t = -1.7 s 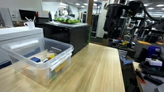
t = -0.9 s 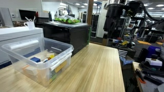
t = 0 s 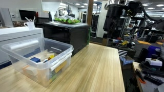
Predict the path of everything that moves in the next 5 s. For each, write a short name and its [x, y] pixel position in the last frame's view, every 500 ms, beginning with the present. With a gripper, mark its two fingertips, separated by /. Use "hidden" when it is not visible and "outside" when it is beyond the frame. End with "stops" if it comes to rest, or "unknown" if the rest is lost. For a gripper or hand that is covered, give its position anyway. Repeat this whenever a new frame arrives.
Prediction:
black robot gripper: [105, 37]/[109, 38] [105, 37]/[109, 38] [105, 37]/[109, 38] [105, 37]/[109, 38] [102, 35]/[108, 35] [98, 34]/[104, 34] [98, 32]/[104, 32] [97, 29]/[103, 30] [96, 29]/[102, 30] [95, 29]/[102, 31] [93, 30]/[99, 31]

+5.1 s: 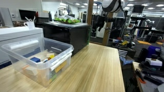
black robot gripper: [93, 30]/[99, 31] [92, 28]/[95, 30] [90, 29]/[93, 30] [89, 29]/[91, 30] [88, 29]/[90, 30] [89, 29]/[90, 30] [90, 30]/[90, 30] [90, 30]/[90, 30] [90, 30]/[90, 31] [90, 30]/[91, 31] [93, 31]/[94, 32]

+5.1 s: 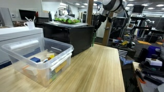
black microwave door with green handle: [82, 40] [83, 40] [85, 41] [87, 41] stops
black robot gripper: [94, 31]/[95, 32] [97, 32]/[98, 32] [102, 33]/[102, 33] [105, 32]/[106, 33] [105, 27]/[107, 28] [104, 23]/[107, 23] [102, 18]/[107, 19] [100, 19]/[105, 19] [98, 19]/[103, 20] [96, 20]/[100, 22] [93, 25]/[96, 27]

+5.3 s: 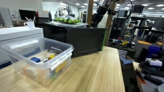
black microwave door with green handle: [87, 41] [87, 41] [88, 42] [90, 43] [91, 44] [92, 45] [93, 46] [94, 48] [95, 49] [95, 51] [95, 53]
black robot gripper: [91, 27]/[94, 29] [91, 28]/[94, 30] [93, 29]/[95, 31] [93, 30]/[95, 31] [93, 30]/[95, 32] [94, 30]/[95, 32] [94, 30]/[95, 32] [94, 30]/[96, 32] [94, 30]/[96, 33] [92, 31]/[94, 34] [90, 31]/[93, 34]

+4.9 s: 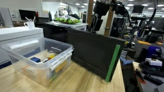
black robot gripper: [90, 31]/[93, 34] [90, 31]/[93, 34] [91, 30]/[94, 33] [91, 23]/[95, 25] [91, 15]/[96, 17] [89, 12]/[94, 14] [86, 12]/[91, 16] [84, 13]/[90, 18] [82, 14]/[87, 20] [78, 14]/[84, 21] [77, 16]/[82, 22]

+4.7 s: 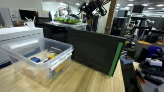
black robot gripper: [77, 15]/[83, 21] [76, 16]/[82, 22] [76, 16]/[81, 22] [75, 17]/[80, 23] [74, 17]/[80, 23] [74, 17]/[79, 22] [74, 17]/[77, 21] [75, 19]/[77, 21] [75, 19]/[78, 23] [76, 16]/[81, 22] [76, 12]/[81, 20]

